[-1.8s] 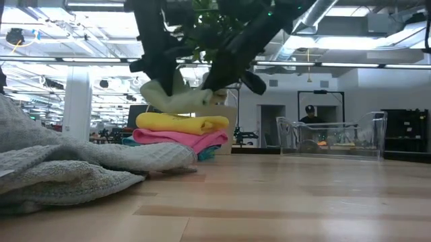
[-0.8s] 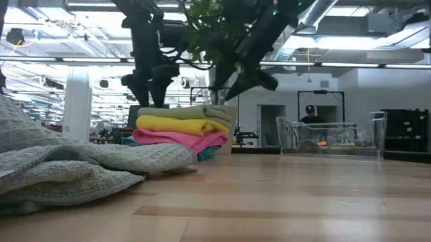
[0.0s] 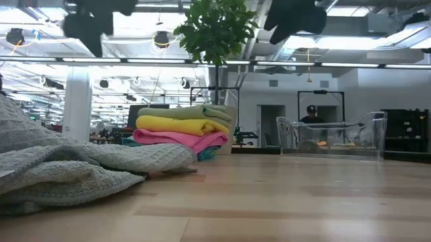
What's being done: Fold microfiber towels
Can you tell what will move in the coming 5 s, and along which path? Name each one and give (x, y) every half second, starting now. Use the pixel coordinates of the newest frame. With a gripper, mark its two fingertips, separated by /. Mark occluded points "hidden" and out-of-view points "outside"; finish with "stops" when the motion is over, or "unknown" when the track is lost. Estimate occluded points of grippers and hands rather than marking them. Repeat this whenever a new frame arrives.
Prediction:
gray waffle-weave towel: (64, 163) (64, 163) (63, 162) (121, 142) (204, 111) (279, 92) (385, 128) (387, 151) (385, 185) (384, 199) (384, 199)
robot's left gripper: (101, 57)/(111, 37) (78, 80)/(91, 41) (41, 95)/(47, 40) (65, 83)/(67, 24) (191, 6)/outside outside outside (243, 46)/outside (284, 106)/(304, 36) (300, 96)/(325, 37) (303, 96)/(324, 51)
robot's right gripper: (266, 30)/(272, 44) (196, 74)/(200, 90) (164, 162)/(175, 162) (197, 15)/(197, 16) outside outside outside outside outside outside outside

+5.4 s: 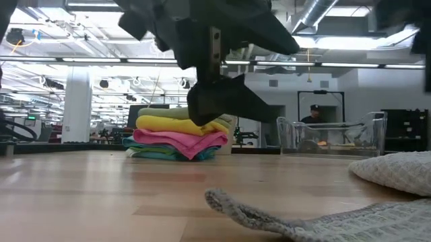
gray waffle-weave towel: (384, 200) (384, 200) (381, 198) (378, 196) (350, 180) (279, 135) (270, 90) (309, 98) (330, 101) (339, 101) (345, 101)
robot's left gripper: (274, 118)/(292, 54) (229, 200)/(248, 154) (258, 227)/outside outside (225, 189)/(225, 189) (169, 40)/(169, 40) (137, 5)/(137, 5) outside (209, 71)/(213, 68) (226, 113)/(230, 119) (225, 134)/(223, 138)
robot's right gripper: outside (392, 141)/(388, 144) (406, 166)/(402, 166) (396, 179)/(395, 178) (365, 128)/(365, 128) (334, 73)/(334, 74) (320, 13)/(320, 13) outside (319, 10)/(319, 10) (337, 4)/(337, 4) (341, 2)/(341, 2)

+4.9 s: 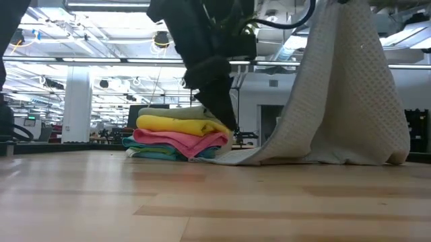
gray waffle-weave towel: (345, 101) (345, 101) (346, 99) (331, 95) (294, 83) (247, 74) (228, 68) (244, 73) (242, 73) (234, 71) (224, 81)
robot's left gripper: (233, 126)/(233, 130) (215, 149)/(210, 158) (214, 171)/(210, 176) (192, 164)/(192, 164) (154, 45)/(154, 45) (127, 17)/(127, 17) outside outside outside outside outside
robot's right gripper: (341, 2)/(341, 2) outside outside outside outside outside outside outside outside outside outside

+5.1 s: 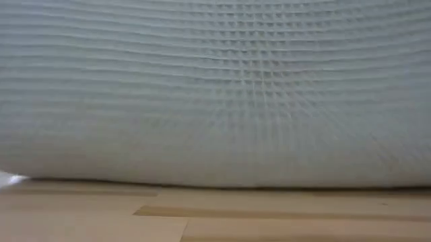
gray waffle-weave towel: (222, 84) (219, 121) (226, 138) (226, 148) (222, 152) (219, 157) (216, 159) (215, 175) (215, 179) stops
robot's left gripper: outside (8, 25)/(8, 25) (86, 73)/(86, 73) (81, 94)/(81, 94) (98, 92)/(98, 92) (83, 106)/(83, 106) (98, 103)/(98, 102) (106, 106)/(105, 102) (164, 30)/outside (171, 21)/outside (157, 53)/(155, 24)
robot's right gripper: outside outside outside (403, 105)/(403, 105) (428, 128)/(428, 128) (405, 139)/(406, 139) (413, 153)/(414, 152) (401, 153)/(409, 148) outside outside outside

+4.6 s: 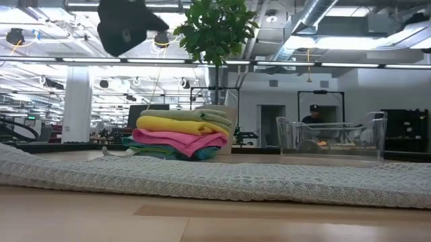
gray waffle-weave towel: (215, 179) (215, 179) (215, 179) (219, 179) (219, 178) (224, 172) (213, 172) (204, 173) (196, 174) (193, 176) (192, 177)
robot's left gripper: (169, 29)/outside (157, 52)/(155, 23) (155, 52)/(154, 23) (155, 52)/(154, 23) (153, 51)/(151, 21) (146, 48)/(143, 14) (144, 46)/(141, 11) (143, 45)/(140, 9) (143, 45)/(140, 9) (130, 39)/outside (29, 43)/(28, 8)
robot's right gripper: outside outside outside outside outside (323, 103)/(325, 104) (284, 147)/(288, 149) (247, 111)/(251, 113) (215, 103)/(227, 111) (203, 66)/(233, 87) (247, 30)/(268, 50)

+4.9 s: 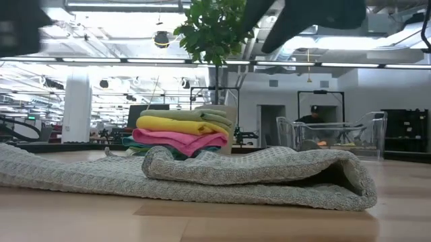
robot's left gripper: (56, 22)/outside (14, 138)/(32, 108) (1, 144)/(18, 106) outside/(1, 146) outside outside/(4, 158) (8, 178)/(12, 175) (10, 177)/(13, 174) (2, 179)/(5, 178) (5, 179)/(7, 178) (6, 151)/(7, 151)
robot's right gripper: (242, 33)/(264, 52) (259, 38)/(280, 57) (265, 40)/(284, 58) (265, 40)/(284, 58) (267, 42)/(284, 58) (275, 48)/(291, 62) (272, 86)/(281, 97) (308, 82)/(308, 83) (320, 152)/(319, 153) (325, 179)/(324, 179) (287, 88)/(287, 89)

